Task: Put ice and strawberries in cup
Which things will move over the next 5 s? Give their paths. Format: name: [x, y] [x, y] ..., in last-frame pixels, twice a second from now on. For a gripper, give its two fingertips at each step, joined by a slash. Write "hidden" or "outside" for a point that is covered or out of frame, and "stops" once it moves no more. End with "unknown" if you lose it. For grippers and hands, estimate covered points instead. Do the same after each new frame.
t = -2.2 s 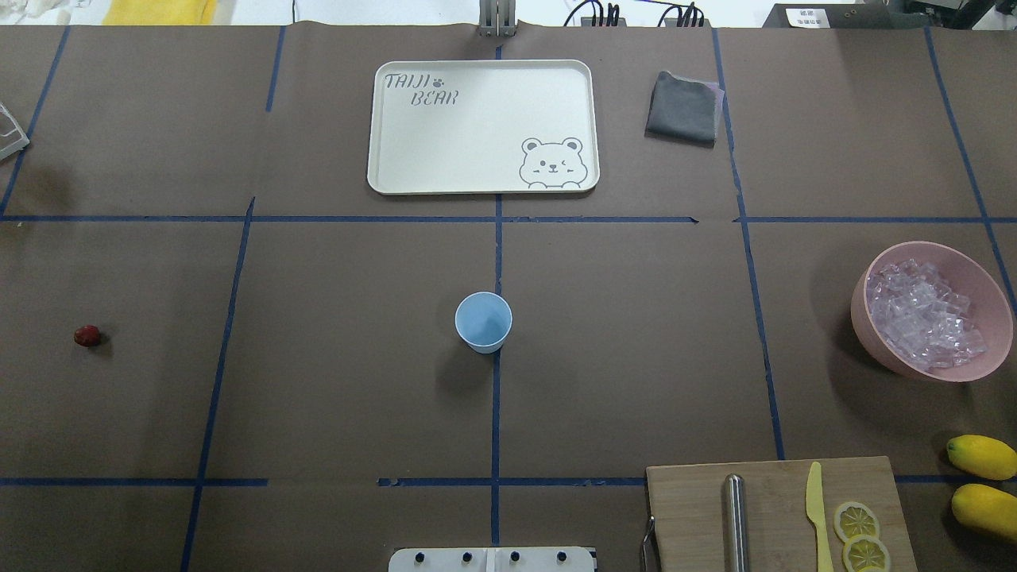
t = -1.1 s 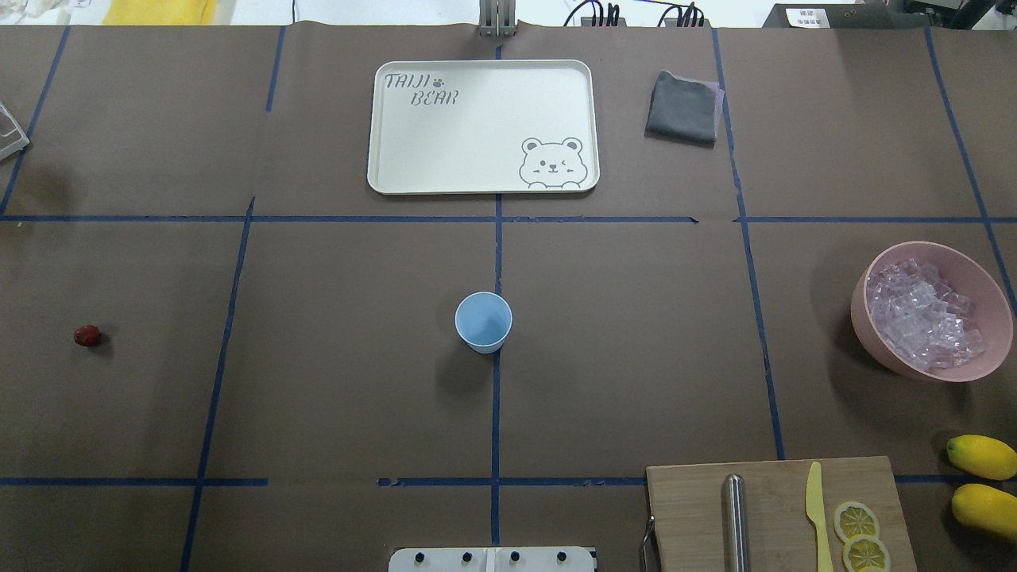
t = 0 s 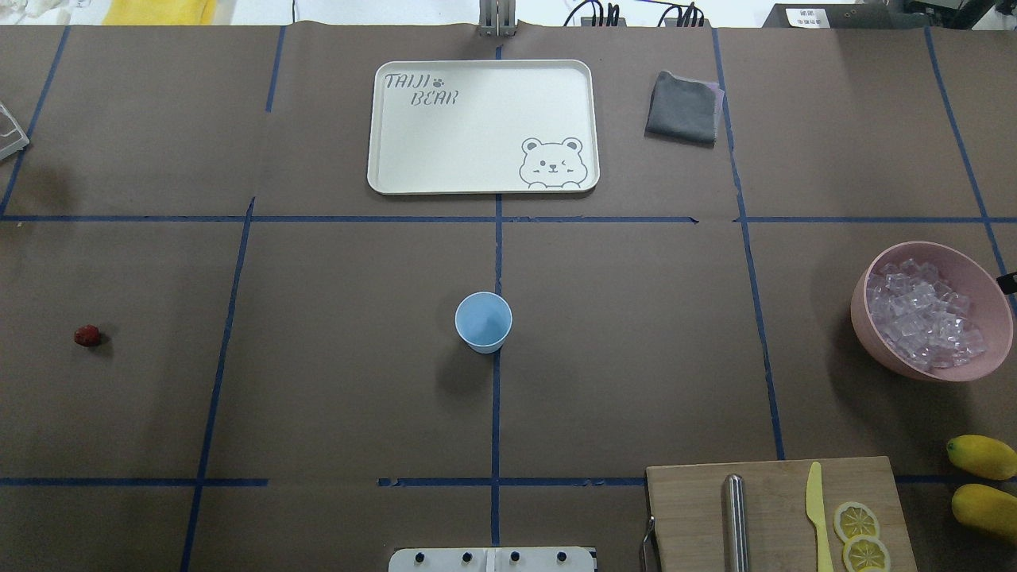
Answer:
clear ice cube: [939, 337] [939, 337] [939, 337] [939, 337] [939, 337] [941, 336] [955, 318] [923, 289] [778, 279] [633, 268] [520, 293]
black robot gripper: [1000, 291]/[996, 280] [959, 321]/[953, 308] [946, 333]/[939, 321] [936, 342]/[930, 329] [932, 341]/[926, 329] [936, 338]/[931, 327] [952, 318]/[947, 308] [918, 289]/[916, 278] [772, 280]/[775, 269] [626, 271]/[635, 260] [512, 294]/[526, 286]

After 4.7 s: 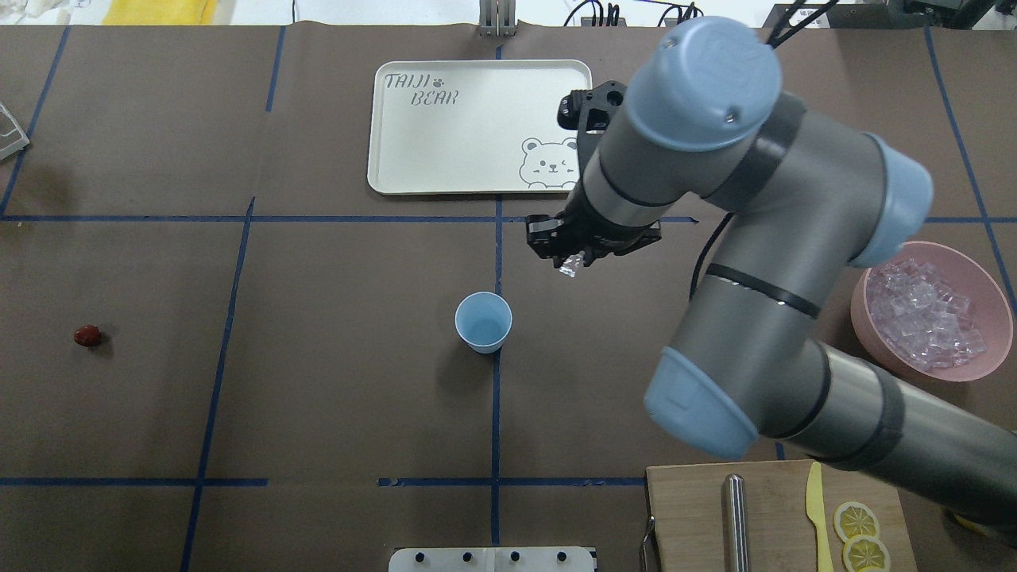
clear ice cube: [569, 264] [494, 309] [486, 321] [485, 327] stops
black robot gripper: [563, 267]/[574, 256] [487, 309]/[502, 302] [479, 320]/[494, 314] [472, 324]/[496, 315] [481, 293]/[507, 285] [576, 271]/[592, 262] [688, 251]/[693, 240] [799, 232]/[793, 219] [948, 265]/[940, 253] [940, 272]/[933, 259] [910, 288]/[904, 273]

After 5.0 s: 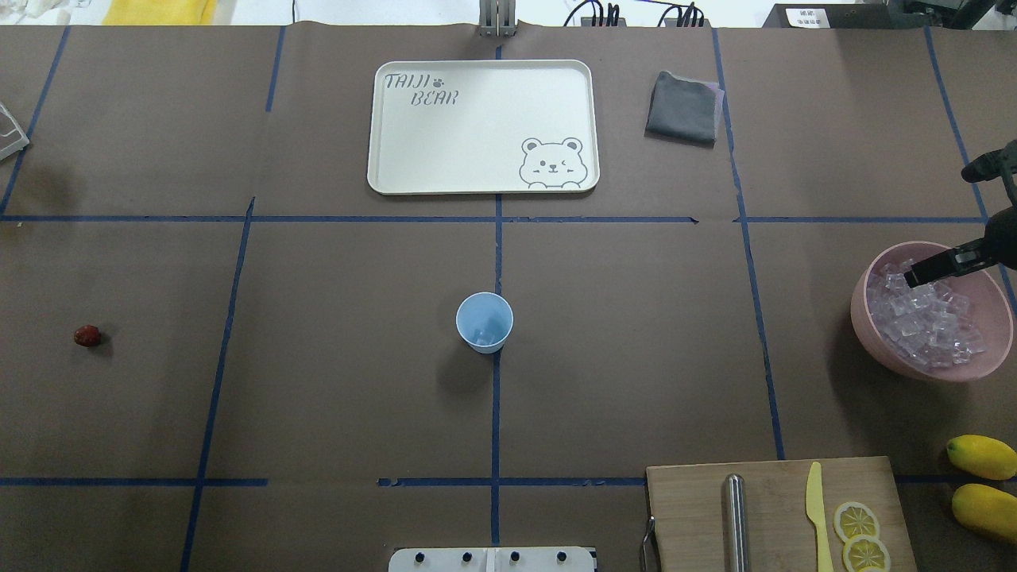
clear ice cube: [906, 304] [906, 304] [906, 303] [908, 302] [914, 286] [883, 256] [748, 230] [597, 264] [493, 294] [471, 305] hidden
black robot gripper: [911, 288]/[904, 273] [901, 307]/[894, 293] [900, 311]/[893, 299] [907, 307]/[900, 295] [912, 290]/[907, 278] [878, 259]/[876, 247] [738, 233]/[748, 221] [588, 265]/[604, 257] [485, 294]/[501, 287] [463, 305]/[479, 298] [469, 305]/[485, 299]

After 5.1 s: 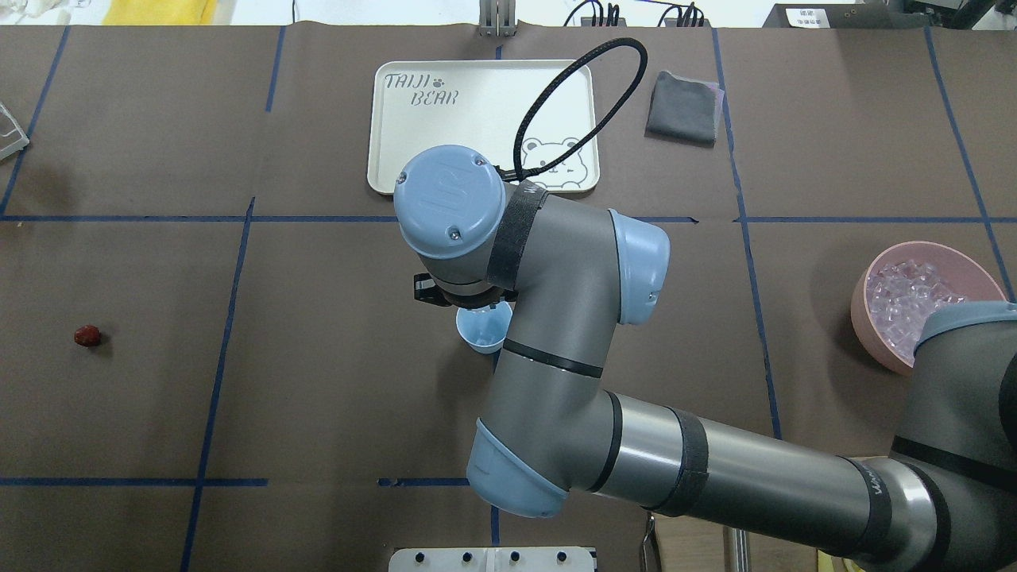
black robot gripper: [470, 305]/[486, 299] [465, 306]/[489, 298] [475, 306]/[501, 296] [524, 287]/[544, 277] [604, 252]/[612, 240] [759, 255]/[755, 241] [879, 282]/[872, 269] [935, 311]/[927, 297] [928, 316]/[920, 303] [905, 315]/[897, 303] [891, 319]/[885, 307]

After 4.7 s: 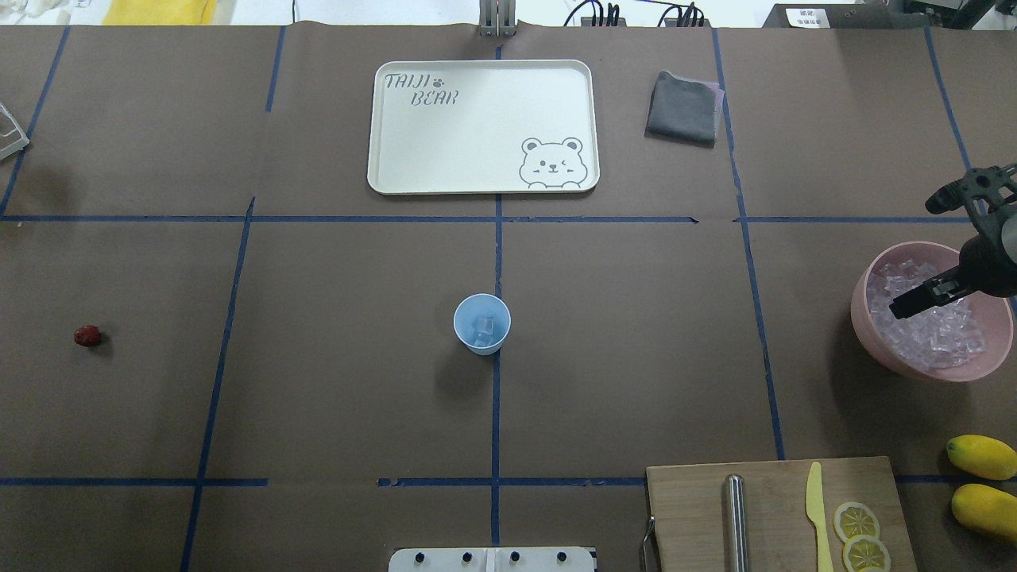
clear ice cube: [885, 315] [885, 315] [885, 315] [884, 315] [885, 317] [893, 318] [844, 287] [796, 257] [748, 227] [616, 252] [506, 278]
black robot gripper: [896, 318]/[890, 305] [888, 321]/[881, 308] [881, 323]/[875, 310] [885, 320]/[878, 308] [893, 318]/[886, 307] [899, 318]/[893, 308] [848, 287]/[845, 277] [796, 256]/[797, 246] [745, 226]/[749, 214] [610, 249]/[621, 241] [497, 274]/[514, 270]

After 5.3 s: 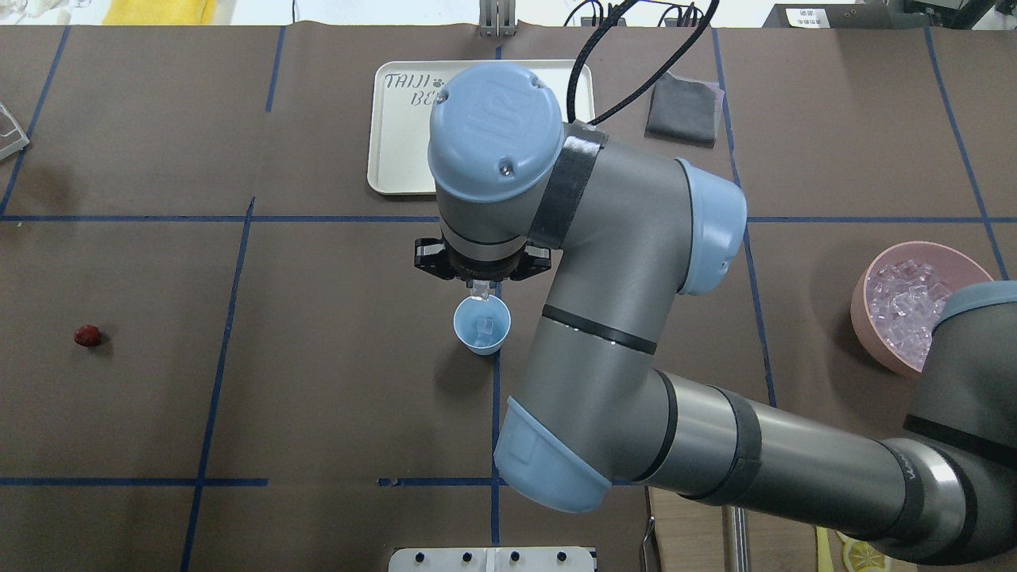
clear ice cube: [481, 291] [481, 326] stops
black robot gripper: [472, 288]/[491, 286] [471, 322]/[490, 320] [475, 326]/[494, 324] [472, 322]/[492, 321] [467, 319]/[493, 317] [505, 286]/[526, 281] [576, 228]/[584, 219] [655, 172]/[652, 159] [829, 151]/[822, 138] outside outside

